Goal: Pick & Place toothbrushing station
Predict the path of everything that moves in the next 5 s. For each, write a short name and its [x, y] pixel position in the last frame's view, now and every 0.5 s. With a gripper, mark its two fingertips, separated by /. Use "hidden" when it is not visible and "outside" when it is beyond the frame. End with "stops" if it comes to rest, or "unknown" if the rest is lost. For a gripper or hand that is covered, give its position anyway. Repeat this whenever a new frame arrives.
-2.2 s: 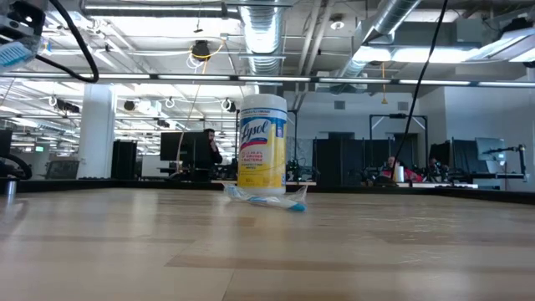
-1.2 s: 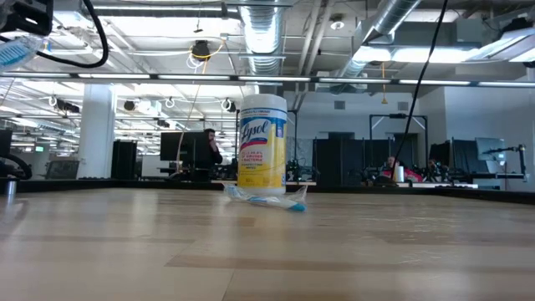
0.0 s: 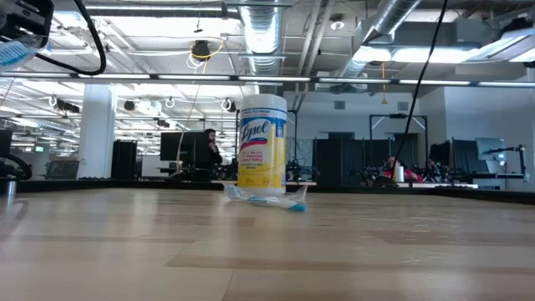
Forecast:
wrapped blue and white toothbrush: [266, 198] [266, 198] [266, 198] [266, 198] [266, 198] [266, 198] [266, 198] [266, 198] [262, 198] [254, 198] [251, 197]
robot's left gripper: outside outside outside outside outside [121, 22]/[116, 13] [123, 44]/[117, 35] [124, 53]/[119, 44] [125, 53]/[119, 44] [125, 55]/[120, 47] [127, 64]/[122, 56]
robot's right gripper: outside outside outside [227, 16]/[232, 23] [254, 97]/[258, 97] [234, 118]/[243, 119] [239, 149]/[249, 150] [247, 175]/[257, 176] [239, 170]/[250, 172] [228, 202]/[240, 203] [223, 193]/[234, 194]

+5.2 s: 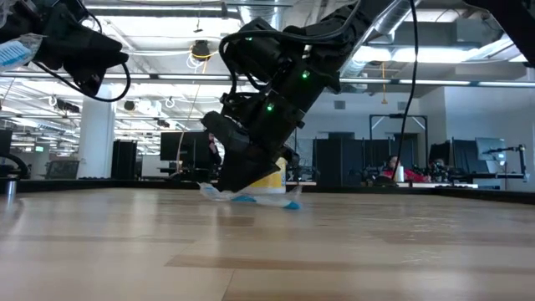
wrapped blue and white toothbrush: [250, 196] [249, 196] [248, 196] [248, 197] [245, 196] [242, 195] [242, 197] [242, 197] [242, 197] [240, 192] [224, 167]
robot's right gripper: [221, 192]/[232, 193] [215, 189]/[226, 190] [215, 190]/[226, 191] [218, 193]/[225, 193] [228, 197]/[228, 197] [214, 174]/[214, 174] [206, 175]/[218, 177] [205, 190]/[218, 190] [208, 191]/[216, 191] [219, 199]/[223, 199] [217, 195]/[217, 195]

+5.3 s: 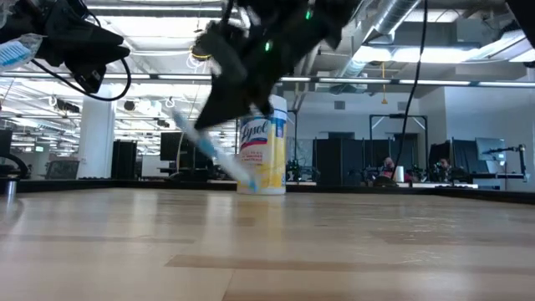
wrapped blue and white toothbrush: [215, 151] [176, 47] [163, 13] [164, 17] [163, 17] [164, 18] [169, 29] [156, 30] [127, 17] hidden hidden
robot's left gripper: [129, 55]/[124, 46] [130, 49]/[125, 40] [133, 27]/[127, 16] [150, 17]/[142, 3] [157, 6]/outside [164, 11]/outside [167, 11]/[163, 4] [161, 3]/[161, 2] outside outside outside
robot's right gripper: [196, 137]/[196, 137] [170, 32]/[170, 32] outside outside outside outside outside outside outside/[163, 12] stops

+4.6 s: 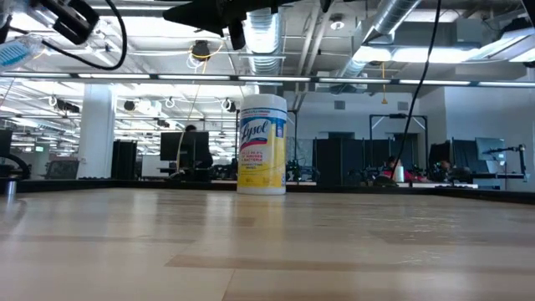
robot's right gripper: outside/[162, 15] outside/[162, 15] outside/[162, 16] outside/[162, 16] outside/[161, 15] outside/[161, 15] outside/[161, 15] [154, 5]/[164, 22] [155, 8]/[165, 24] outside/[160, 15] outside

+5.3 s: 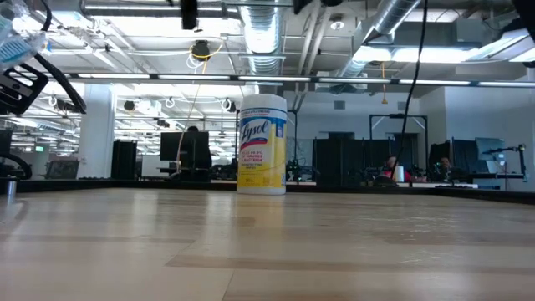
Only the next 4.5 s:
wrapped blue-bristled toothbrush: [15, 52] [15, 52] [24, 56] [30, 59] stops
wrapped green-bristled toothbrush: [3, 27] [3, 27] [11, 32] stops

